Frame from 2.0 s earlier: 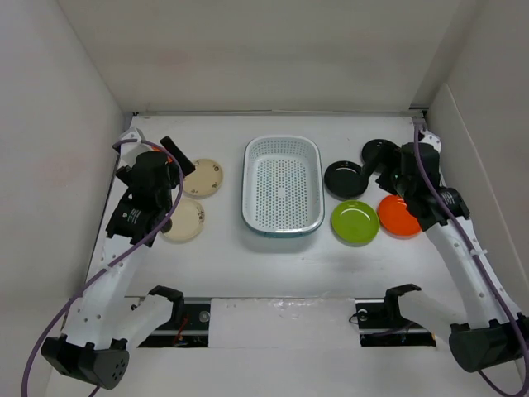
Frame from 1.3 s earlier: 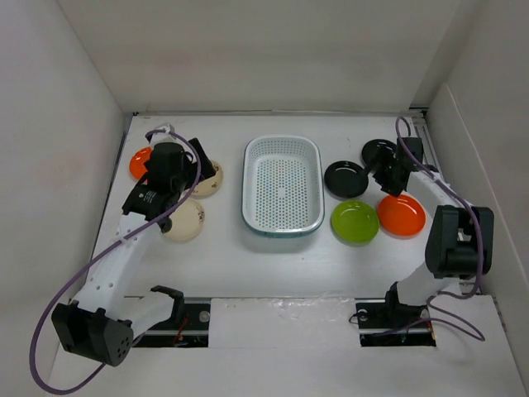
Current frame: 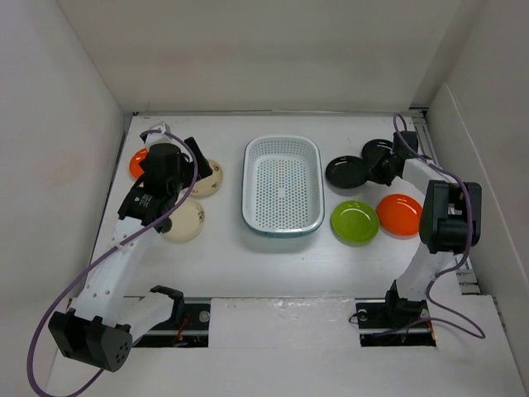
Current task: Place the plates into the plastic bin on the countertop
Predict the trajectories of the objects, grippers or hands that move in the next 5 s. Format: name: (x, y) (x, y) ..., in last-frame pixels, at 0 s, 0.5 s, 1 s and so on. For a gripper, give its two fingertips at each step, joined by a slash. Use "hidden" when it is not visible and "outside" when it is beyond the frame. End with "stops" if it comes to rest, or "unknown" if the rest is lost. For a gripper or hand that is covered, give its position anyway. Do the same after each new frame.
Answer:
black plate: (347, 172) (345, 143) (301, 160) (280, 174) (280, 175) (280, 175) (280, 175) (280, 175) (280, 175) hidden hidden
beige floral plate: (201, 178) (201, 178) (201, 178) (201, 178) (201, 178) (201, 177) (199, 158) (217, 133) (274, 159) (277, 167) (279, 175)
robot's left gripper: (176, 174)/(206, 160) (165, 181)/(193, 163) (141, 187)/(163, 164) (160, 178)/(180, 159) (175, 187)/(192, 171) (181, 190)/(190, 181) (187, 181)/(188, 179) (188, 139)/(189, 138) (254, 164)/(255, 163) (253, 167)/(270, 159) (244, 144)/(268, 134)
robot's right gripper: (369, 178)/(369, 178) (369, 125)/(369, 125) (308, 163)/(308, 163) (293, 162)/(306, 165) (285, 147)/(302, 151) (298, 144)/(316, 147) (331, 137)/(348, 141) (355, 150)/(372, 156) (373, 169)/(389, 181) (368, 194)/(385, 208) (369, 221)/(380, 240)

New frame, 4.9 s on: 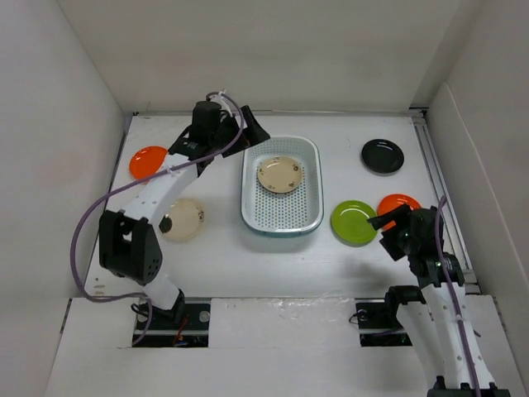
green plate: (355, 222) (355, 222) (352, 218) (360, 196) (332, 168) (293, 163) (280, 172) stops
cream plate with dark patch: (181, 219) (181, 219) (181, 219) (181, 219) (181, 219) (181, 219) (181, 219) (181, 219) (187, 210) (187, 184) (246, 159)
robot's left gripper: (245, 146)/(269, 136) (221, 141)/(249, 129) (216, 144)/(244, 131) (210, 143)/(238, 129) (159, 179)/(180, 156) (152, 221)/(170, 195) (165, 233)/(182, 206) (173, 251)/(185, 223) (180, 231)/(181, 228) (178, 209)/(179, 207) (220, 154)/(221, 153)
robot's right gripper: (368, 220)/(380, 239) (363, 228)/(373, 245) (365, 232)/(370, 239) (369, 223)/(369, 224) (368, 166)/(368, 167) (307, 166)/(307, 166) (292, 159)/(302, 163) (281, 139)/(304, 144) (298, 144)/(318, 148) (336, 145)/(355, 153) (367, 171)/(382, 188)

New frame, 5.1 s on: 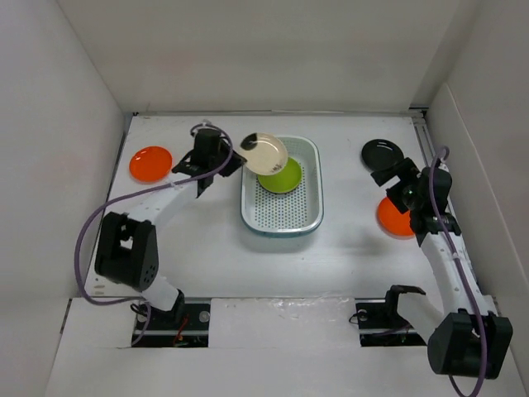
cream plate with dark patch: (264, 154) (277, 164) (279, 172) stops
black plate: (383, 156) (383, 156) (383, 156) (383, 156) (380, 153) (377, 149) (373, 140) (336, 131) (275, 154) (277, 166) (279, 170)
robot's left gripper: (243, 160)/(244, 159) (258, 172)/(266, 166) (257, 150)/(281, 138) (196, 159)/(219, 142) (197, 163)/(221, 147) (196, 163)/(220, 147) (189, 162)/(213, 145) (176, 164)/(198, 144) (149, 176)/(166, 151) (146, 192)/(161, 166) (148, 199)/(161, 173)
robot's right gripper: (373, 173)/(387, 191) (381, 172)/(394, 191) (396, 154)/(408, 175) (394, 153)/(403, 171) (393, 157)/(400, 167) (394, 161)/(395, 163) (392, 159)/(392, 159) (371, 115)/(371, 115) (297, 157)/(297, 157) (291, 161)/(302, 167) (283, 147)/(305, 153)

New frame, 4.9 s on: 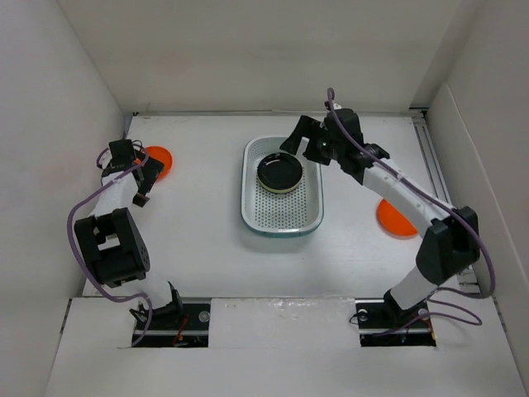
orange plate: (150, 164) (150, 164) (151, 163) (155, 158) (168, 157) (251, 124) (274, 160) (278, 168) stops
robot's left gripper: (147, 197)/(161, 172) (150, 199)/(157, 173) (148, 189)/(152, 169) (149, 176)/(149, 174) (159, 167)/(159, 165) (230, 131)/(231, 130) (254, 162)/(255, 161) (246, 165)/(267, 153) (227, 152)/(253, 140) (224, 165)/(250, 154) (223, 165)/(249, 154)
robot's right gripper: (283, 146)/(305, 153) (283, 181)/(303, 182) (300, 176)/(317, 177) (312, 175)/(327, 175) (326, 173)/(339, 172) (345, 175)/(361, 184) (356, 181)/(372, 191) (366, 181)/(384, 197) (407, 213)/(414, 240) (405, 218)/(411, 242) (407, 213)/(412, 225)

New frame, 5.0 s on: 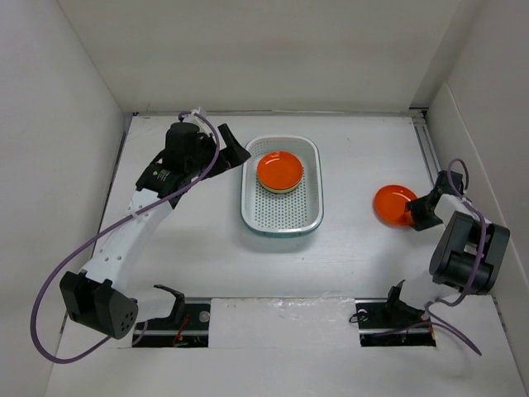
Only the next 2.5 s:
orange plate: (397, 205) (388, 188) (371, 177) (305, 171) (277, 166) (279, 167)
robot's left gripper: (223, 165)/(249, 154) (220, 164)/(247, 154) (215, 165)/(242, 154) (174, 162)/(198, 144) (173, 166)/(198, 148) (167, 169)/(194, 151)
robot's right gripper: (407, 213)/(412, 225) (404, 203)/(405, 205) (396, 170)/(397, 171) (313, 157)/(313, 157) (295, 165)/(296, 165) (301, 143)/(322, 155)

